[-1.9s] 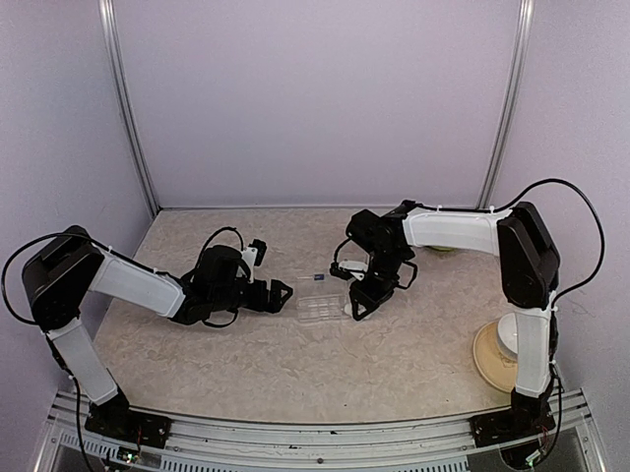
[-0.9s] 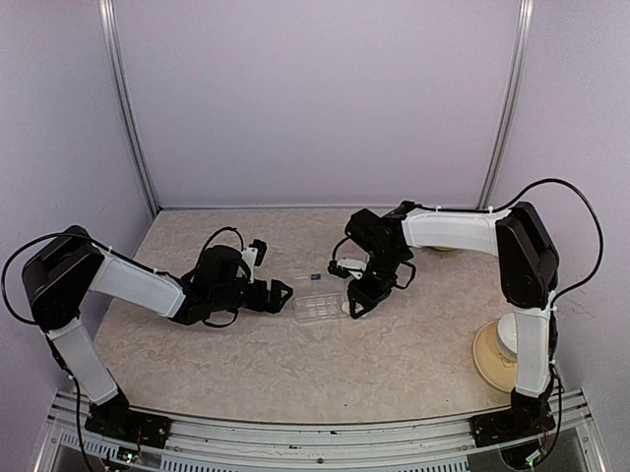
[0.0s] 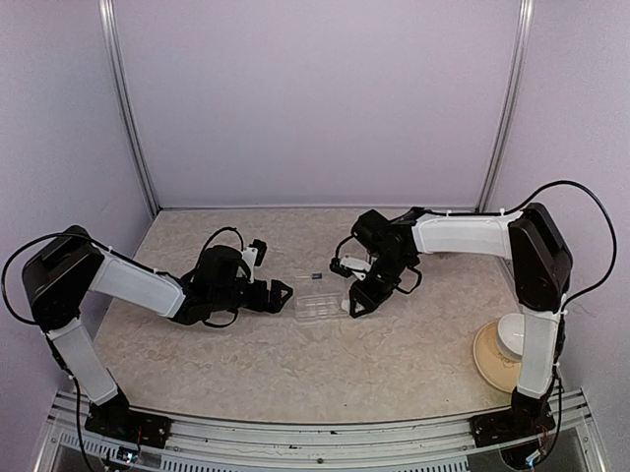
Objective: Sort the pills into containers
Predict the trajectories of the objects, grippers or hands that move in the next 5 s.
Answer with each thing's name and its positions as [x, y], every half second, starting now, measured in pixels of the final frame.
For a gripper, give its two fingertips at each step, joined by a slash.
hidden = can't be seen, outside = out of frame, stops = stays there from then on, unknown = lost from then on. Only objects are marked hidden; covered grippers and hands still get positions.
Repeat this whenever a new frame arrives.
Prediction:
white pill bottle: [352, 305] [356, 301] [361, 295] [383, 268] [392, 257] [394, 259] [394, 260] [389, 263] [384, 266] [373, 274] [362, 280]
robot's left gripper: [261, 285]/[291, 292] [261, 286]/[292, 292] [260, 285]/[291, 292] [256, 285]/[288, 291] [233, 278]/[267, 280] [234, 290]/[260, 292] [240, 291]/[257, 293] [245, 292]/[254, 293] [263, 275]/[272, 277] [293, 265]/[301, 268] [320, 264]/[326, 267]
robot's right gripper: [353, 315]/[361, 309] [355, 311]/[362, 304] [355, 306]/[362, 297] [380, 275]/[387, 264] [383, 268]/[390, 256] [386, 269]/[393, 257] [385, 269]/[392, 257] [377, 277]/[384, 265] [375, 278]/[381, 266] [366, 285]/[371, 272] [354, 293]/[359, 279]

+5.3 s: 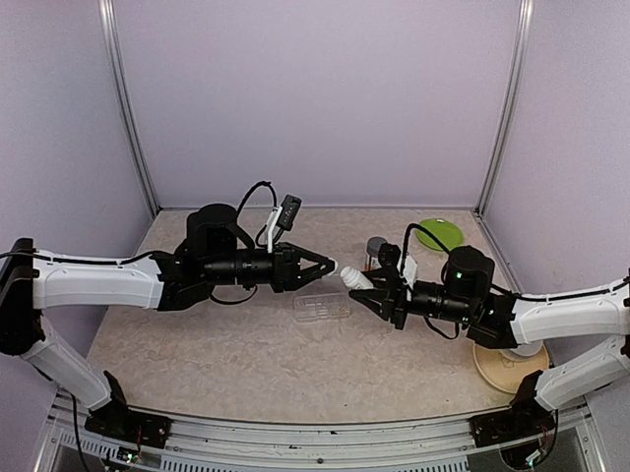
white pill bottle: [357, 281] [353, 279] [351, 281] [351, 281] [352, 279] [353, 279] [356, 279] [358, 279] [353, 279] [344, 280] [344, 268]
white bottle cap: [332, 266] [338, 268] [339, 267] [340, 266] [340, 266] [341, 267] [345, 268] [347, 268] [342, 270] [334, 272] [334, 258]
robot's left gripper: [328, 263]/[332, 265] [333, 265]/[337, 267] [336, 263]/[340, 265] [336, 264]/[340, 266] [335, 263]/[340, 265] [338, 264]/[342, 266] [342, 264]/[346, 265] [344, 268]/[349, 267] [340, 268]/[342, 271] [334, 277]/[332, 296] [316, 246]/[325, 259]
robot's right gripper: [351, 293]/[356, 279] [345, 291]/[351, 276] [343, 293]/[348, 278] [344, 292]/[350, 278] [345, 291]/[351, 276] [345, 290]/[352, 275] [347, 287]/[355, 272] [349, 288]/[358, 274] [341, 292]/[350, 279] [338, 295]/[344, 281] [337, 279]/[345, 266]

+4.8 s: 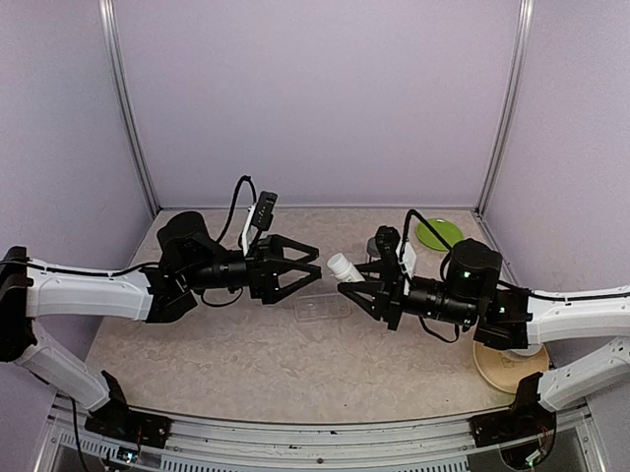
white pill bottle: [346, 271] [339, 259] [333, 263] [333, 261] [333, 259] [322, 265] [320, 265] [327, 261] [333, 258] [323, 263] [315, 267]
white bottle cap: [337, 263] [329, 247] [323, 255] [323, 252] [323, 249] [312, 255] [310, 256] [318, 251] [325, 248] [313, 254] [305, 259]
robot's left gripper: [318, 253]/[319, 272] [317, 242]/[332, 249] [318, 244]/[333, 250] [317, 242]/[332, 247] [319, 246]/[334, 252] [320, 244]/[334, 251] [321, 243]/[333, 251] [315, 241]/[328, 246] [318, 242]/[329, 247] stops
robot's right gripper: [339, 287]/[346, 273] [328, 270]/[337, 258] [326, 276]/[335, 265] [325, 276]/[334, 264] [324, 273]/[334, 262] [317, 274]/[326, 262] [308, 283]/[316, 270] [324, 264]/[333, 252] [325, 268]/[335, 257] [318, 274]/[327, 262] [309, 282]/[317, 270]

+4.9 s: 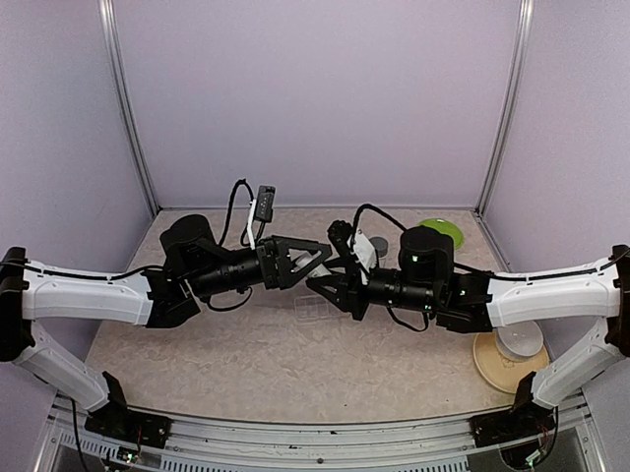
white pill bottle: [314, 267] [321, 265] [330, 263] [334, 263] [335, 263] [335, 264] [339, 269] [342, 266] [342, 265] [329, 264] [305, 260]
white bottle cap: [304, 260] [311, 256] [319, 254] [324, 254] [325, 254] [326, 255] [331, 260] [333, 257] [333, 255] [321, 254] [298, 250]
robot's left gripper: [319, 246]/[330, 250] [317, 244]/[332, 242] [319, 251]/[332, 246] [321, 254]/[333, 249] [322, 252]/[331, 248] [325, 251]/[330, 250] [330, 256]/[333, 256] [332, 254]/[333, 257] [330, 254]/[332, 258] [321, 252]/[325, 254] [290, 247]/[297, 248]
robot's right gripper: [309, 282]/[317, 269] [320, 273]/[329, 261] [326, 273]/[336, 260] [327, 273]/[337, 260] [328, 274]/[337, 261] [328, 275]/[337, 262] [335, 281]/[340, 270] [339, 278]/[340, 270] [340, 274]/[345, 261] [342, 274]/[358, 252] [344, 275]/[366, 254]

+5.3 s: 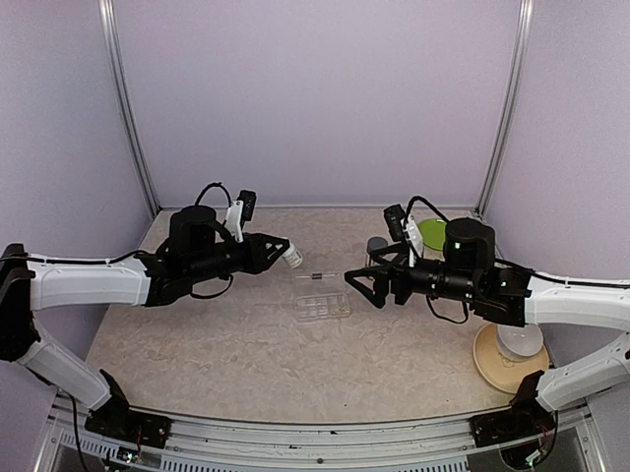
white pill bottle: [291, 256] [269, 256] [255, 250] [246, 247] [241, 249] [236, 253] hidden hidden hidden [232, 260] [232, 260]
white bottle cap: [285, 247] [264, 247] [251, 241] [243, 238] hidden hidden hidden hidden hidden [231, 252] [231, 252]
robot's left gripper: [279, 243]/[286, 243] [257, 244]/[265, 243] [244, 240]/[252, 238] [236, 236]/[245, 234] [231, 240]/[240, 238] [229, 245]/[238, 244] [227, 249]/[235, 247] [226, 253]/[235, 251] [223, 254]/[240, 251] [216, 239]/[244, 233] [224, 231]/[258, 225]
robot's right gripper: [347, 276]/[371, 255] [352, 275]/[380, 256] [355, 272]/[384, 253] [357, 274]/[385, 255] [357, 278]/[386, 259] [358, 280]/[387, 261] [358, 282]/[387, 264] [356, 285]/[385, 266] [354, 288]/[384, 269] [362, 278]/[394, 263] [372, 277]/[404, 266]

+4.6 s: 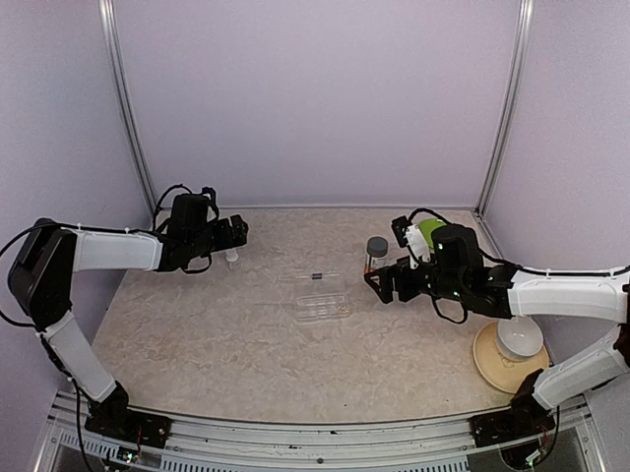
clear plastic pill organizer: [321, 297] [321, 297] [321, 297] [321, 297] [321, 297] [321, 297] [321, 297] [321, 297] [328, 295] [336, 294] [338, 293]
orange pill bottle with grey cap: [375, 259] [375, 259] [375, 259] [375, 259] [375, 259] [375, 259] [375, 255] [376, 247] [385, 249] [392, 252] [395, 250]
robot's left gripper: [214, 235]/[247, 227] [227, 232]/[262, 227] [228, 236]/[263, 232] [227, 236]/[262, 232] [226, 236]/[261, 231] [229, 242]/[264, 238] [236, 276]/[271, 275] [246, 299]/[282, 303] [266, 302]/[302, 308] [284, 304]/[320, 311] [300, 311]/[335, 318]
robot's right gripper: [366, 277]/[398, 263] [373, 276]/[404, 266] [365, 271]/[393, 261] [364, 263]/[389, 254] [365, 258]/[384, 251] [364, 258]/[380, 252] [369, 240]/[385, 233] [363, 248]/[380, 237] [376, 247]/[393, 235] [378, 255]/[395, 243] [381, 252]/[399, 240]

